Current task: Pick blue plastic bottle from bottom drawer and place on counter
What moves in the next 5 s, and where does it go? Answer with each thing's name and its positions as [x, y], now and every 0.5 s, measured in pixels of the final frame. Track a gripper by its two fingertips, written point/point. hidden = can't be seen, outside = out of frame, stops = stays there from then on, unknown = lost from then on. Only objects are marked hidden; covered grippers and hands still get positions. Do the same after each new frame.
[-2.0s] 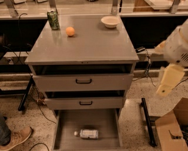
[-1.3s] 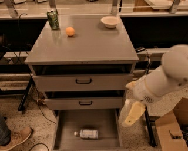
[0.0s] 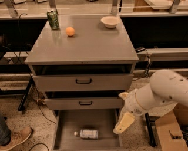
gripper with yellow fingers: [115, 132]/[119, 95] [105, 134]/[109, 101] [94, 137]/[99, 107] [94, 140]/[99, 110] [99, 142]/[104, 114] [104, 143]/[109, 117] [102, 142]/[108, 117] [99, 140]/[105, 117] [96, 137]/[100, 115] [93, 135]/[95, 113] [92, 135]/[93, 113]

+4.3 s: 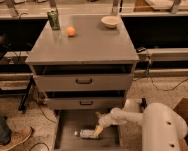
clear plastic bottle with blue label: [87, 134] [87, 134] [87, 134] [87, 134] [87, 133] [87, 132] [86, 131] [91, 128] [95, 125] [98, 124] [98, 124]
gripper with yellow fingers: [94, 135]/[96, 113] [92, 134]/[94, 113] [91, 137]/[93, 115] [90, 140]/[93, 118] [89, 139]/[91, 122] [89, 137]/[90, 126] [89, 137]/[90, 126] [95, 134]/[95, 123] [100, 132]/[100, 119] [104, 131]/[103, 117] [104, 130]/[103, 117]

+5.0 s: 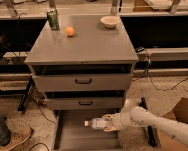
clear plastic bottle with blue label: [98, 124] [97, 121] [94, 118] [96, 114] [98, 109] [101, 97] [103, 88] [104, 78] [105, 62] [107, 50] [108, 44]
gripper with yellow fingers: [104, 130]/[103, 117] [104, 128]/[102, 114] [103, 125]/[99, 109] [105, 121]/[101, 105] [107, 116]/[103, 100] [111, 104]/[106, 86] [112, 95]/[108, 78] [114, 85]/[109, 68] [115, 70]/[110, 52] [116, 58]/[112, 40] [116, 53]/[114, 36]

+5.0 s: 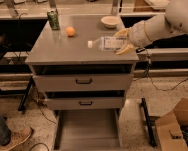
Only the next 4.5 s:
clear plastic bottle with blue label: [108, 44] [108, 42] [108, 38] [106, 39] [104, 42] [103, 43] [103, 43] [103, 44] [101, 44] [103, 42]
gripper with yellow fingers: [116, 53]/[114, 36] [115, 52]/[113, 35] [114, 49]/[115, 33] [111, 48]/[112, 34] [108, 50]/[110, 37] [107, 49]/[108, 37] [106, 49]/[108, 37] [106, 51]/[108, 38] [110, 56]/[108, 37] [111, 56]/[110, 35]

